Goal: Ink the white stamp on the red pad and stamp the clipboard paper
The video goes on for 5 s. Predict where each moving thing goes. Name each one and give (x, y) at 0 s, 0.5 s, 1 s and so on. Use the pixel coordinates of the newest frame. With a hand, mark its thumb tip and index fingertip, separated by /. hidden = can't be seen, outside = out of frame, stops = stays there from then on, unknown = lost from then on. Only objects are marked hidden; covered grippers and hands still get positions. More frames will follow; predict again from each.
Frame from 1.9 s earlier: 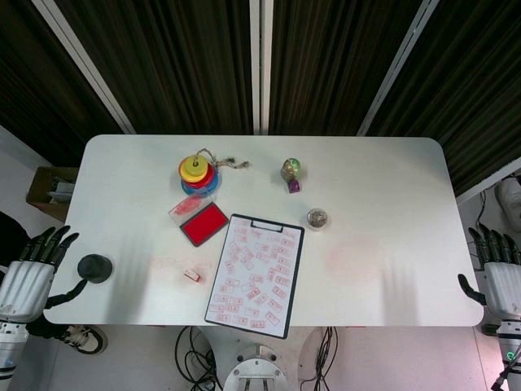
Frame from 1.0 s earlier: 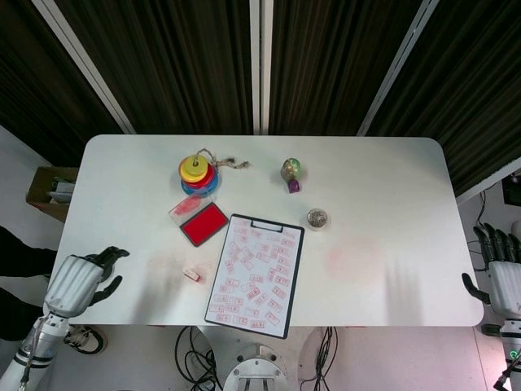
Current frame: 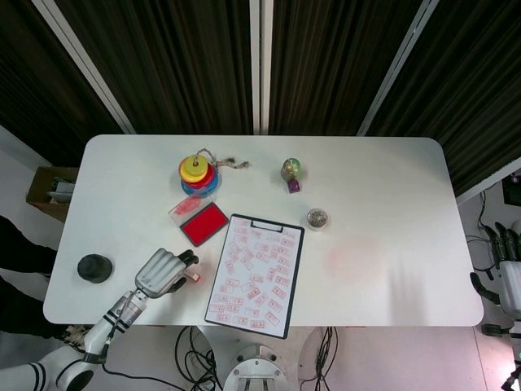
white stamp: (192, 275) (192, 275) (191, 275) (192, 266) (204, 242) (204, 227) (204, 218) (203, 219) (210, 221) (231, 239) (252, 258)
left robot hand: (185, 279)/(197, 261) (190, 279)/(198, 267) (192, 278)/(197, 267) (194, 270)/(198, 260) (203, 247)/(206, 236) (205, 231)/(208, 220) (206, 222)/(208, 212) (205, 223)/(207, 212) (211, 225)/(214, 214) (232, 244)/(236, 233) (253, 263)/(258, 253)

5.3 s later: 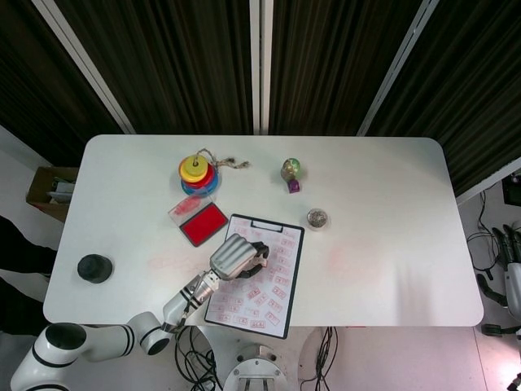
white stamp: (258, 261) (259, 262) (259, 263) (259, 263) (257, 263) (258, 260) (242, 251) (197, 248) (172, 252) (166, 255) (165, 257)
left robot hand: (260, 266)/(265, 256) (261, 267)/(267, 257) (261, 269)/(267, 259) (261, 269)/(267, 259) (260, 269)/(265, 259) (260, 266)/(266, 255) (243, 257)/(248, 246) (198, 253)/(201, 242) (173, 257)/(174, 246) (167, 259)/(169, 249) (166, 261)/(168, 251)
right robot hand: (479, 275)/(493, 228) (482, 275)/(496, 228) (482, 275)/(498, 228) (483, 275)/(498, 228) (482, 276)/(497, 228) (481, 275)/(497, 228) (480, 275)/(494, 228) (473, 275)/(485, 228) stops

